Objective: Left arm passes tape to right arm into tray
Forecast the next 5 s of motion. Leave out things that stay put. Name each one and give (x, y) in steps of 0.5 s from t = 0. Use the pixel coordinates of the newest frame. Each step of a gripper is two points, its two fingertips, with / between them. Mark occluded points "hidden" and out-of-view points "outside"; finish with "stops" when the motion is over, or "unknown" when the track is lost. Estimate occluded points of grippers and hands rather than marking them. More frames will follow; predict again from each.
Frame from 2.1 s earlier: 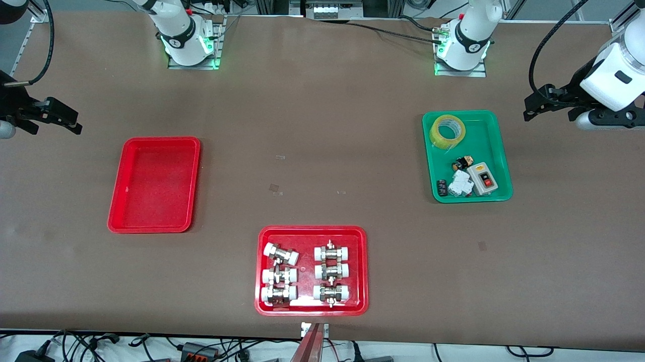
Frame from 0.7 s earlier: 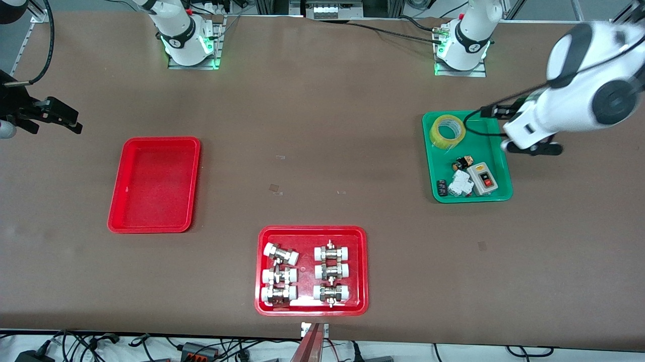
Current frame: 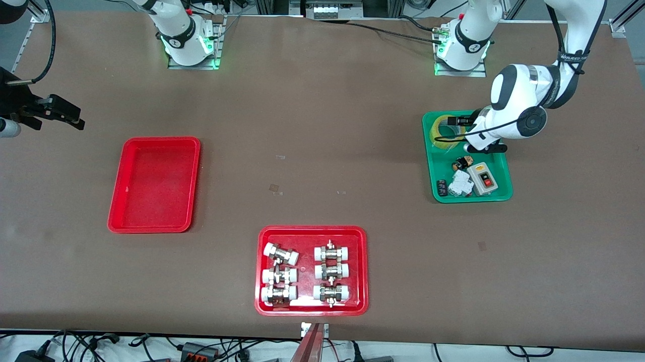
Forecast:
yellow tape roll: (447, 131) (447, 131) (447, 130) (447, 129) (437, 126) (361, 93) (321, 96) (304, 103) (306, 103) (310, 105) (311, 105)
robot's left gripper: (451, 121)/(475, 121) (452, 126)/(472, 124) (455, 127)/(461, 126) (459, 127)/(465, 126) (455, 127)/(461, 127) (373, 94)/(380, 97) (319, 89)/(326, 91) (317, 101)/(324, 102) (319, 103)/(326, 104) stops
robot's right gripper: (41, 126)/(81, 126) (41, 126)/(81, 126) (41, 126)/(81, 126) (41, 126)/(81, 126) (44, 128)/(83, 128) (79, 137)/(112, 134) (139, 137)/(162, 127) (224, 119)/(249, 101) (272, 115)/(299, 97) (281, 117)/(309, 100) (294, 113)/(310, 103)

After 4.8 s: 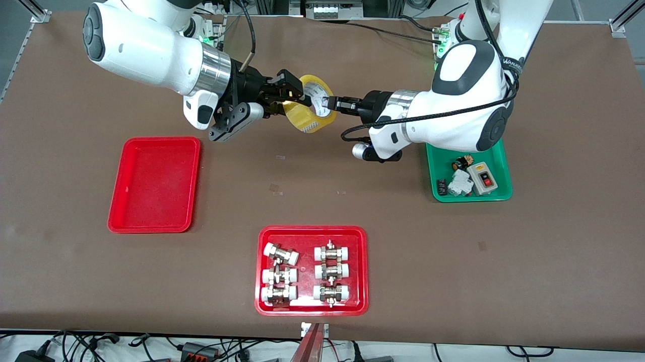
yellow tape roll: (311, 105) (311, 105) (307, 111) (247, 157) (176, 177) (155, 183) (160, 184) (160, 185) (154, 189) stops
robot's left gripper: (323, 102)/(330, 103) (323, 102)/(330, 103) (348, 114)/(372, 117) (423, 138)/(454, 145) (486, 143)/(520, 153) (509, 112)/(550, 123) (510, 106)/(551, 114) (522, 115)/(565, 122) (522, 115)/(565, 121) stops
robot's right gripper: (293, 113)/(310, 103) (294, 113)/(310, 103) (293, 118)/(309, 109) (230, 165)/(242, 163) (148, 186)/(155, 190) (142, 186)/(146, 187) (149, 188)/(153, 189) (148, 190)/(152, 190) (141, 188)/(149, 187) (134, 191)/(145, 188) (85, 184)/(108, 180)

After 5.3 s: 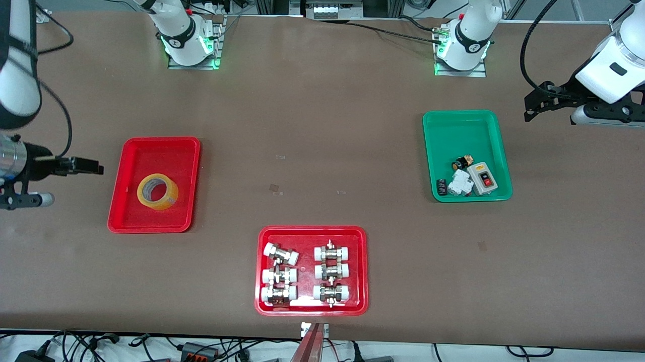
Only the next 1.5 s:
robot's right gripper: (67, 172)/(100, 171) (36, 154)/(75, 155) (21, 170)/(63, 172) (24, 159)/(65, 161)

